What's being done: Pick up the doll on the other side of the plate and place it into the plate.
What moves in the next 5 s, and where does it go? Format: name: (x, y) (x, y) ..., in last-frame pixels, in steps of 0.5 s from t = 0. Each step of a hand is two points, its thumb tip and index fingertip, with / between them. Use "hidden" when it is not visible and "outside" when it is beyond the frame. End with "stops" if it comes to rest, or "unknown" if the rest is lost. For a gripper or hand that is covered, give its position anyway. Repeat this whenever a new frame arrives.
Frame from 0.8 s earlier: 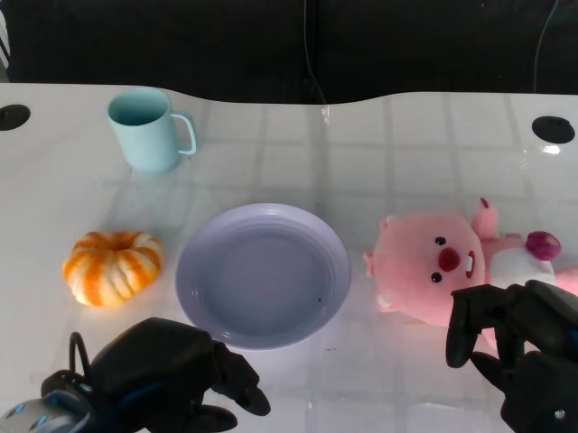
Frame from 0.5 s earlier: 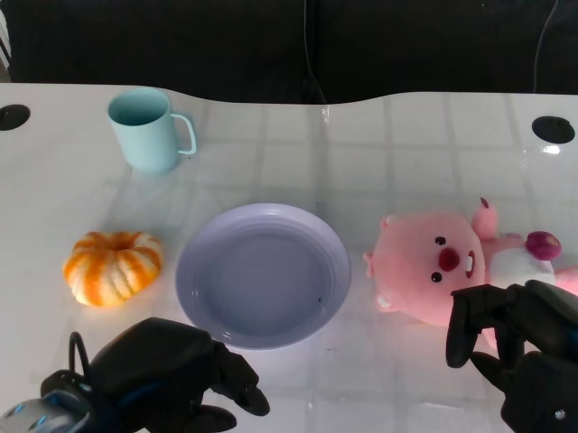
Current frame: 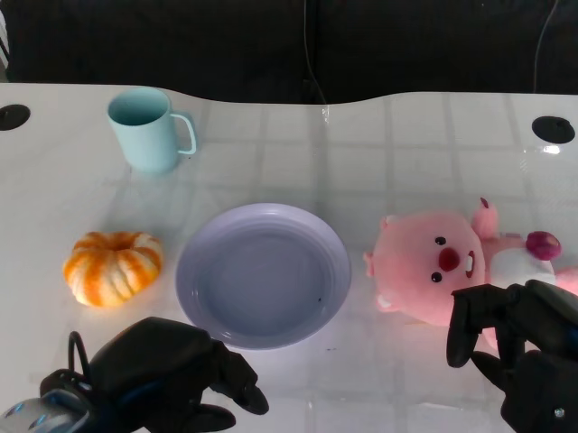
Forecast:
pink plush doll: (461, 268) (461, 268) (461, 268) (461, 268) (459, 263) (461, 246) (454, 239) (419, 231) (370, 215) (329, 222) (292, 244)
left robot hand: (234, 420)/(264, 410) (234, 420)/(264, 410) (233, 420)/(264, 410) (236, 418)/(266, 408) (243, 420)/(274, 410) (252, 429)/(283, 420) (258, 431)/(288, 424) (260, 431)/(290, 424) (261, 431)/(290, 427) (264, 431)/(294, 428) (268, 431)/(299, 429)
right robot hand: (472, 354)/(455, 364) (476, 338)/(461, 306) (481, 321)/(467, 248) (496, 318)/(486, 222) (509, 311)/(497, 231) (503, 277)/(496, 225) (492, 254)/(488, 217) (463, 248)/(456, 208) (421, 242)/(409, 191) (379, 242)/(364, 184) (338, 244)/(318, 185)

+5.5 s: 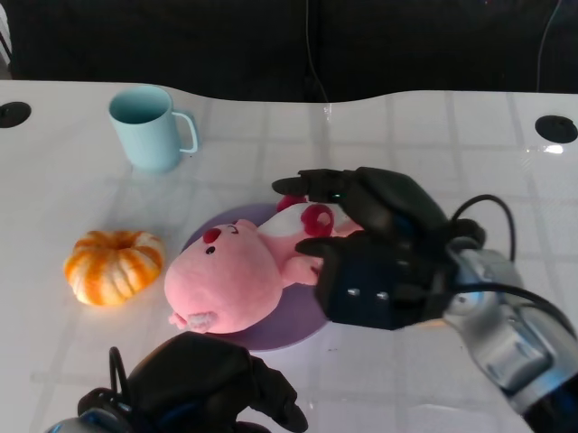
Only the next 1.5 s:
left robot hand: (272, 431)/(303, 429) (271, 428)/(301, 420) (263, 427)/(293, 419) (254, 427)/(283, 419)
right robot hand: (296, 247)/(273, 186) (372, 267)/(344, 203) (424, 299)/(398, 262) (470, 334)/(448, 331)

